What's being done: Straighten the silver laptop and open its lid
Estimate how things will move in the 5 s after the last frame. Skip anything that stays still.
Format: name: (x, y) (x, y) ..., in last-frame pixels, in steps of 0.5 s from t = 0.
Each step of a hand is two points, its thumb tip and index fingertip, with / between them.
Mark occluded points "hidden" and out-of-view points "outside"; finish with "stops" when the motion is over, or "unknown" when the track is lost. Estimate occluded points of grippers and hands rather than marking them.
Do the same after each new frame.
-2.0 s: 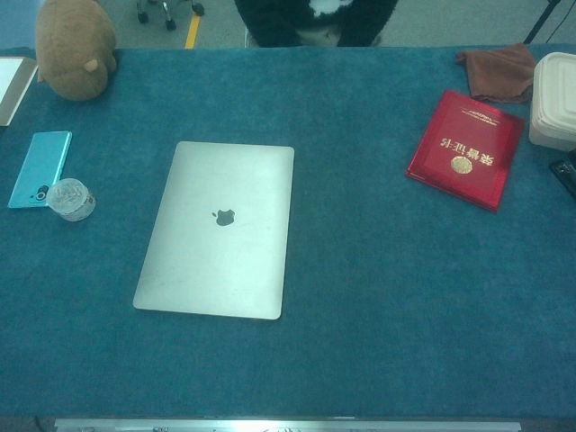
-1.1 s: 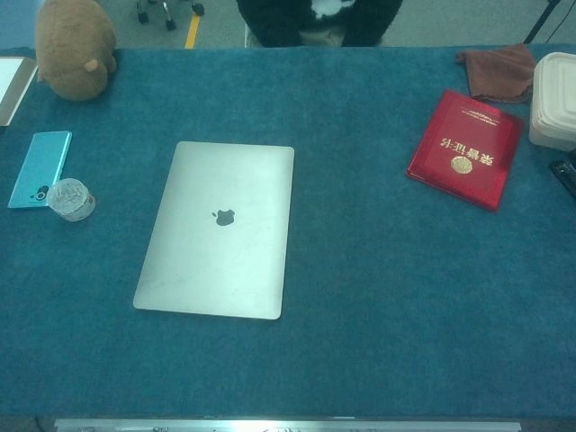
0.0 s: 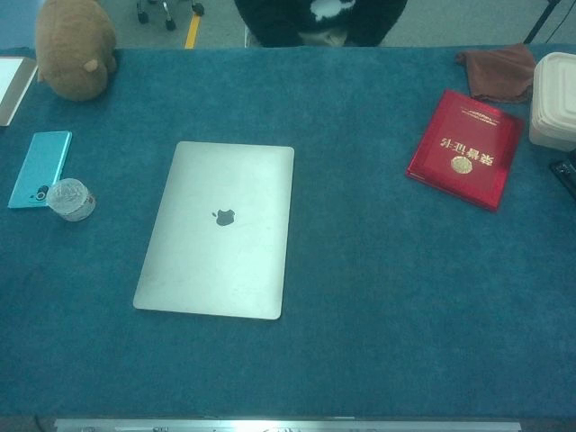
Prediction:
silver laptop: (221, 228) (221, 228) (221, 228) (221, 228) (221, 228) (221, 228) (220, 228) (212, 228) (203, 228) stops
right robot hand: outside (513, 139)/(494, 12) (415, 152)/(369, 52) (367, 162)/(316, 76) (332, 165)/(279, 88) (308, 175)/(256, 107) (294, 176)/(241, 112) (280, 173)/(227, 113) (263, 166)/(211, 106) (255, 146)/(204, 79) (274, 95)/(225, 4)

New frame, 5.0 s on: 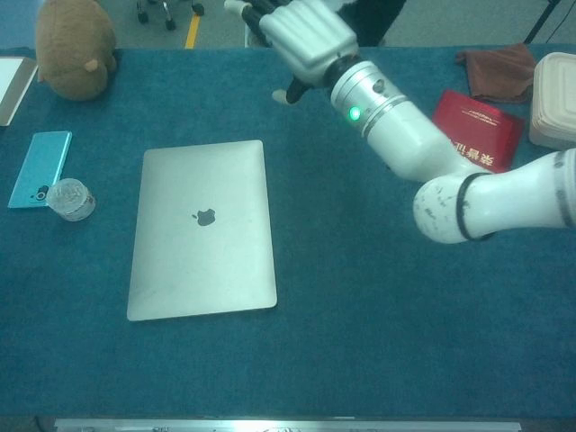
silver laptop: (203, 228) (203, 228) (203, 228) (203, 228) (203, 228) (203, 228) (203, 228) (203, 228) (205, 228) (214, 227) (224, 225)
left robot hand: outside (14, 270)/(81, 201) (71, 292)/(140, 239) (85, 285)/(148, 237) (89, 291)/(151, 243) (110, 291)/(169, 244) (119, 293)/(176, 246) (122, 295)/(179, 248) (131, 298)/(188, 251) (147, 303)/(205, 255) (168, 305)/(227, 259)
right robot hand: (274, 95)/(225, 4) (383, 43)/(347, 0) (476, 35)/(459, 0) (503, 69)/(491, 0) (536, 96)/(527, 0) (558, 94)/(549, 0) (572, 93)/(565, 0) outside outside outside outside

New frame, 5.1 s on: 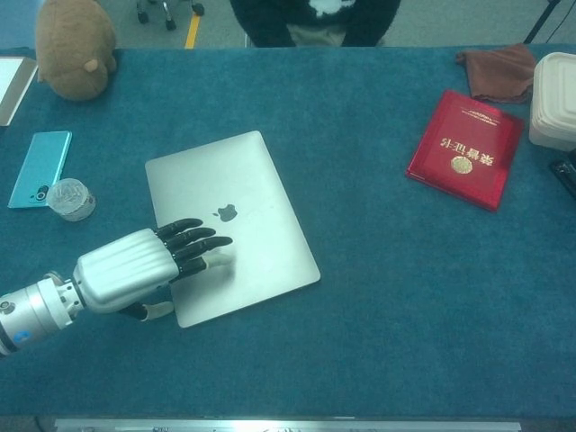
silver laptop: (226, 224) (234, 219) (241, 214) (247, 208) (254, 202) (258, 199) stops
cola bottle with blue label: hidden hidden hidden hidden hidden hidden hidden hidden (307, 15) (318, 35) (320, 35)
left robot hand: (173, 306)/(231, 259) (192, 303)/(251, 257) (207, 299)/(265, 252) (220, 292)/(277, 245) (236, 284)/(292, 237) (234, 272)/(292, 225) (219, 244)/(276, 197) (226, 211)/(274, 169) (237, 193)/(274, 157) (233, 175)/(265, 139) (235, 170)/(266, 125)
human hand on the left: outside outside outside outside outside outside outside (182, 50)/(165, 50) outside (296, 41)/(289, 44) (298, 42)/(290, 45)
human hand on the right: outside outside outside outside outside outside outside outside (319, 21)/(309, 29) (334, 44)/(341, 49) (337, 40)/(348, 48)

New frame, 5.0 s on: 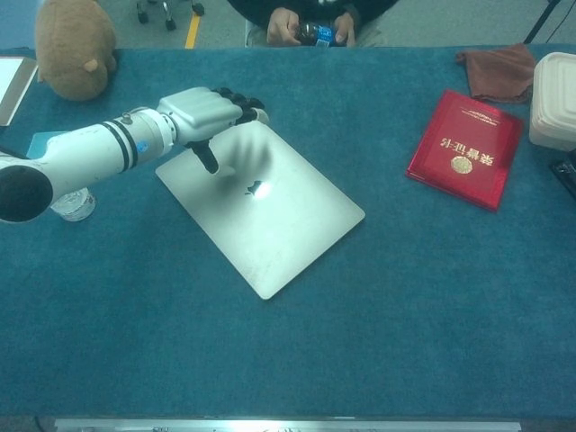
silver laptop: (258, 199) (258, 199) (258, 199) (258, 199) (258, 199) (259, 199) (262, 198) (267, 195) (272, 193) stops
cola bottle with blue label: (320, 35) (320, 18) (320, 5) hidden hidden (330, 7) (317, 14) (320, 18) (316, 26) (317, 17) (319, 22)
left robot hand: (235, 170)/(266, 125) (206, 183)/(248, 131) (171, 230)/(221, 175) (189, 268)/(242, 214) (219, 283)/(272, 230) (237, 281)/(286, 228) (250, 278)/(299, 225) (263, 274)/(312, 221) (266, 261)/(314, 207) (240, 222)/(285, 170) (249, 188)/(271, 136)
human hand on the left: (298, 42)/(290, 45) (312, 9)/(301, 13) (306, 2)/(298, 5) (324, 9)/(320, 18) (323, 10)/(323, 20) (319, 14)/(327, 22) (309, 26)/(317, 35) (314, 25)/(310, 40) (313, 30)/(307, 43) (314, 32)/(305, 43) (314, 20)/(311, 44)
human hand on the right: (337, 40)/(348, 48) (329, 37)/(334, 41) (329, 10)/(318, 19) (329, 2)/(330, 11) (335, 3)/(333, 12) (344, 3)/(341, 10) (325, 0)/(320, 3) (323, 3)/(318, 6) (322, 13)/(328, 23) (334, 7)/(331, 8) (346, 27)/(355, 34)

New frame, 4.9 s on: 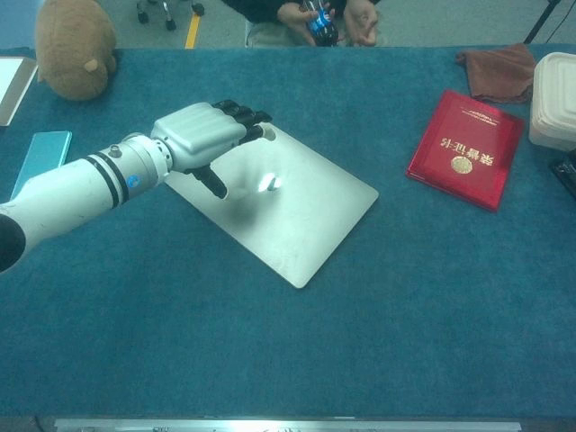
silver laptop: (272, 193) (272, 193) (272, 193) (272, 193) (272, 193) (271, 193) (269, 193) (263, 195) (258, 196) stops
cola bottle with blue label: (320, 22) (315, 25) (309, 32) (332, 31) (314, 29) (320, 21) (303, 19) (301, 24) (318, 31) (306, 33) (314, 35)
left robot hand: (247, 192)/(273, 139) (258, 172)/(265, 127) (285, 158)/(277, 127) (292, 152)/(277, 126) (300, 154)/(285, 129) (303, 154)/(286, 132) (295, 153)/(277, 132) (280, 150)/(262, 130) (257, 145)/(239, 125) (263, 143)/(245, 122) (271, 149)/(252, 130)
human hand on the left: (316, 14)/(314, 43) (305, 44)/(297, 47) (305, 41)/(296, 45) (317, 29)/(320, 43) (306, 37)/(305, 45) (313, 32)/(315, 44) (304, 42)/(294, 46) (303, 44)/(292, 48) (309, 31)/(309, 47) (302, 39)/(296, 47) (302, 41)/(292, 46)
human hand on the right: (351, 34)/(365, 42) (324, 0)/(315, 2) (318, 10)/(314, 18) (359, 27)/(356, 45) (339, 27)/(337, 37) (337, 38)/(348, 45) (331, 35)/(335, 44) (323, 26)/(324, 42) (341, 35)/(346, 47) (335, 30)/(327, 37) (338, 33)/(343, 45)

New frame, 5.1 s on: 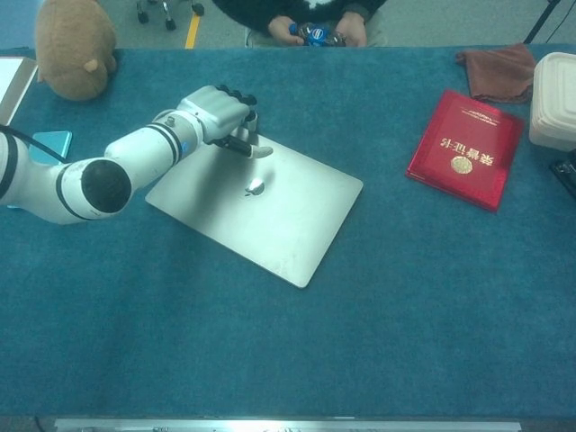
silver laptop: (256, 197) (250, 201) (243, 205) (235, 210) (230, 213) (229, 213) (229, 213) (229, 214) (224, 220) stops
cola bottle with blue label: (317, 35) (309, 25) (316, 29) (318, 31) (312, 31) (324, 42) (307, 32) (323, 44) (306, 22) (297, 20) (292, 21)
left robot hand: (272, 150)/(253, 132) (259, 153)/(239, 135) (241, 156)/(221, 140) (222, 157)/(200, 143) (201, 160)/(178, 148) (182, 166)/(160, 153) (200, 150)/(177, 137) (204, 167)/(182, 152) (190, 172)/(167, 157) (177, 160)/(163, 128) (171, 139)/(169, 82)
human hand on the left: (302, 41)/(292, 46) (306, 34)/(298, 44) (309, 26)/(305, 45) (302, 39)/(294, 47) (303, 35)/(297, 46) (308, 37)/(301, 47) (303, 41)/(293, 47) (305, 41)/(295, 49) (299, 43)/(289, 47) stops
human hand on the right: (339, 35)/(348, 48) (339, 38)/(346, 48) (340, 42)/(347, 50) (339, 32)/(350, 45) (340, 38)/(347, 48) (346, 43)/(354, 51) (339, 38)/(346, 46) (347, 45)/(356, 52) (340, 22)/(344, 35) (356, 42)/(369, 47) (356, 41)/(371, 47)

